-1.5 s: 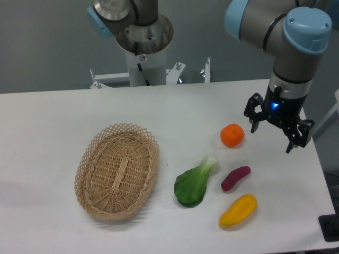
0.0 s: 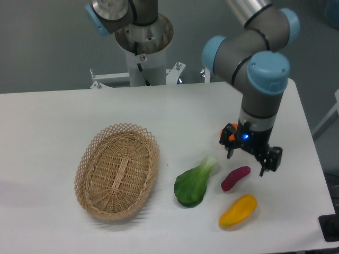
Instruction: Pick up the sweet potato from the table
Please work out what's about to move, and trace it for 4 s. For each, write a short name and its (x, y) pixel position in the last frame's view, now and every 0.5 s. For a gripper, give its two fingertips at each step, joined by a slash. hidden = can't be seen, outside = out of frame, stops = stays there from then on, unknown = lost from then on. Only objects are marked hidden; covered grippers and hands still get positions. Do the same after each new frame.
gripper: (262, 172)/(232, 157) (260, 180)/(234, 163) (256, 178)/(236, 159) (252, 178)/(232, 159) (248, 181)/(227, 163) (243, 179)/(231, 169) (242, 177)/(234, 171) (252, 178)/(244, 172) (241, 171)/(230, 165)

